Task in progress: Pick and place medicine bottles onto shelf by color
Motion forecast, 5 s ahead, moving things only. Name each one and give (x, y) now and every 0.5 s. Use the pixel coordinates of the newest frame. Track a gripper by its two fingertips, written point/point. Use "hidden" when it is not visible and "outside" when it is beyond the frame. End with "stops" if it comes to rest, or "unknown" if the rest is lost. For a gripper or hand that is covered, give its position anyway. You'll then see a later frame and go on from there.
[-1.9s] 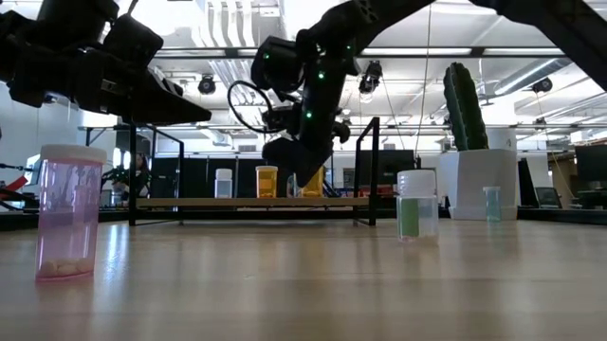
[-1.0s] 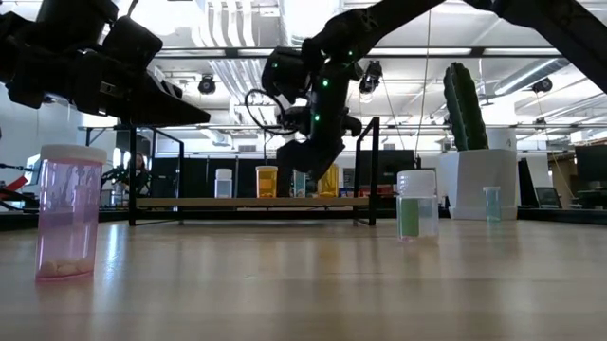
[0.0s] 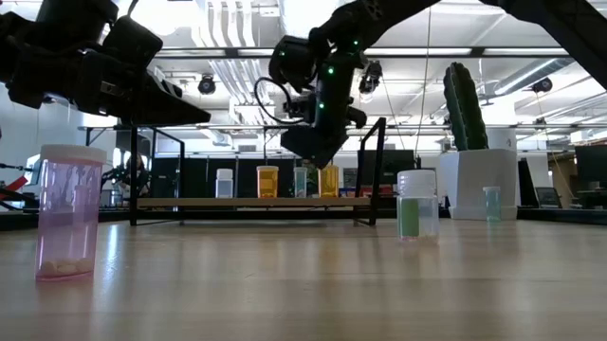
clear bottle with green label: (417, 207) (417, 207) (417, 207) (417, 207) (417, 207) (417, 207) (417, 207) (421, 208) (413, 223) (415, 226) (485, 226)
robot's left gripper: (208, 117)/(207, 117) (208, 117)/(207, 117) (208, 117)/(207, 117) (208, 117)/(207, 117) (208, 117)/(207, 117) (207, 117)/(207, 117) (207, 127)/(207, 127) (212, 133)/(211, 133) (212, 131)/(212, 131) stops
robot's right gripper: (319, 166)/(319, 165) (308, 174)/(308, 174) (301, 175)/(302, 175) (299, 172)/(300, 172) (290, 155)/(290, 155) (309, 109)/(309, 109) (414, 112)/(408, 116) (416, 168)/(397, 171) (403, 157)/(397, 168) (389, 136)/(418, 158) (396, 232)/(438, 233)

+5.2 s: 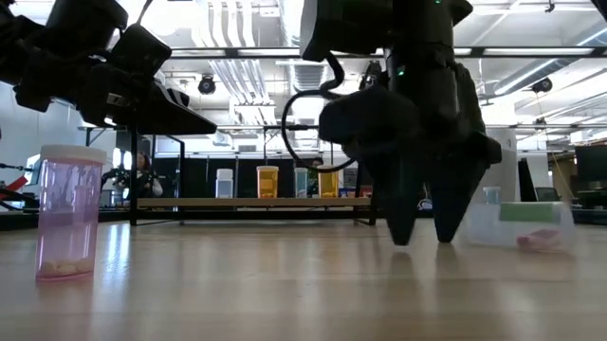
clear bottle with green label: (519, 226) (506, 221) (492, 216) (469, 212) (403, 210) (338, 209) (300, 208) (281, 207) (246, 212) (210, 217) (188, 219)
robot's left gripper: (214, 129)/(213, 129) (214, 129)/(213, 129) (213, 129)/(213, 129) (213, 129)/(213, 129) (213, 129)/(213, 129) (213, 129)/(213, 129) (213, 129)/(213, 129) (213, 129)/(213, 129) (226, 155)/(224, 155) (221, 194)/(200, 204) (217, 221)/(192, 235)
robot's right gripper: (409, 247)/(446, 245) (495, 193)/(502, 190) (516, 249)/(518, 239) (376, 199)/(381, 197) (277, 161)/(287, 162) (290, 183)/(297, 184) (292, 191)/(302, 192) (298, 204)/(312, 201) (309, 225)/(318, 219) stops

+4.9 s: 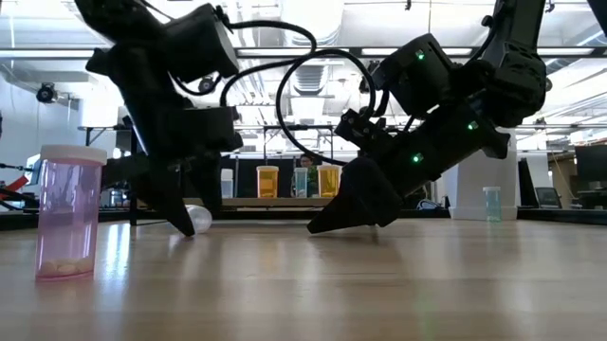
clear bottle with green label: (192, 219) (175, 219) (147, 219) (142, 219) (141, 219) (145, 219) (179, 200) (210, 183) (223, 174) (245, 166) (276, 110)
robot's left gripper: (217, 220)/(192, 235) (199, 215)/(176, 227) (181, 215)/(155, 227) (146, 204)/(116, 212) (126, 206)/(106, 217) (138, 223)/(119, 234) (188, 199)/(175, 204) (209, 193)/(195, 195) (214, 187)/(200, 189) (219, 171)/(191, 173) (232, 69)/(215, 53)
robot's right gripper: (310, 226)/(316, 222) (310, 226)/(316, 222) (310, 226)/(316, 222) (310, 227)/(315, 223) (310, 227)/(315, 223) (310, 228)/(315, 224) (282, 203)/(290, 204) (238, 153)/(255, 161) (234, 154)/(243, 160) (252, 151)/(257, 154) (304, 86)/(307, 94)

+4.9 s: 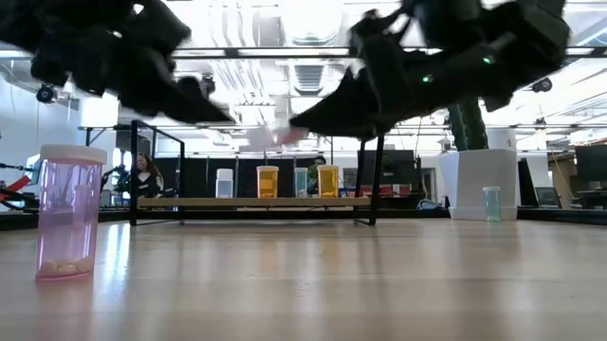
clear bottle with green label: (272, 137) (292, 2) hidden hidden hidden (271, 75) (269, 115) (267, 156) (266, 180) stops
robot's left gripper: (234, 113)/(215, 105) outside outside outside outside (273, 68)/(278, 64) (272, 150)/(278, 150) (269, 166)/(276, 166) (266, 170)/(273, 170) (263, 172)/(274, 172) (262, 130)/(273, 128)
robot's right gripper: (294, 119)/(297, 123) outside/(313, 3) outside outside outside (326, 87)/(332, 86) (384, 14)/(384, 14) (388, 10)/(388, 10) (388, 10)/(388, 10) (388, 10)/(388, 10) (407, 6)/(407, 6)

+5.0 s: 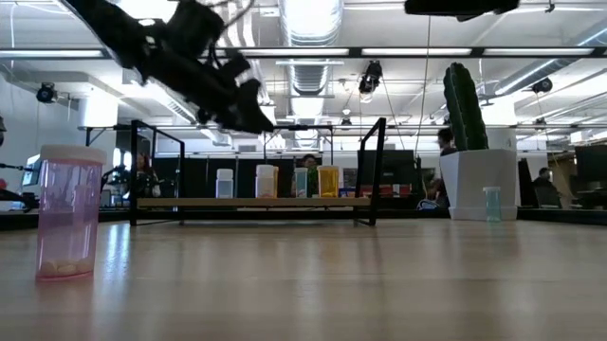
clear bottle with white cap: hidden hidden hidden hidden hidden (331, 70) (305, 143) (324, 166) (331, 177) stops
robot's left gripper: (262, 130)/(273, 128) (246, 79)/(245, 72) (244, 81)/(241, 74) (244, 82)/(241, 75) (234, 73)/(230, 65) (219, 67)/(214, 58) stops
robot's right gripper: (407, 6)/(407, 6) outside/(590, 22) outside outside outside (328, 54)/(331, 60) (301, 133)/(305, 133) (317, 157)/(322, 156) (323, 171)/(329, 170) (321, 172)/(332, 171) (311, 149)/(323, 149)

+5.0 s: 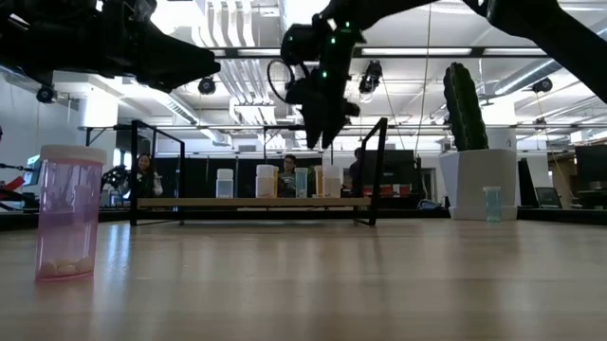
small pink pill bottle: hidden hidden hidden hidden hidden hidden hidden hidden (407, 133) (329, 203) (328, 209)
robot's right gripper: (311, 146)/(323, 146) (379, 82)/(379, 83) (570, 90)/(567, 91) outside outside outside outside outside (385, 110)/(384, 111) (315, 186)/(320, 184) (312, 194)/(318, 193)

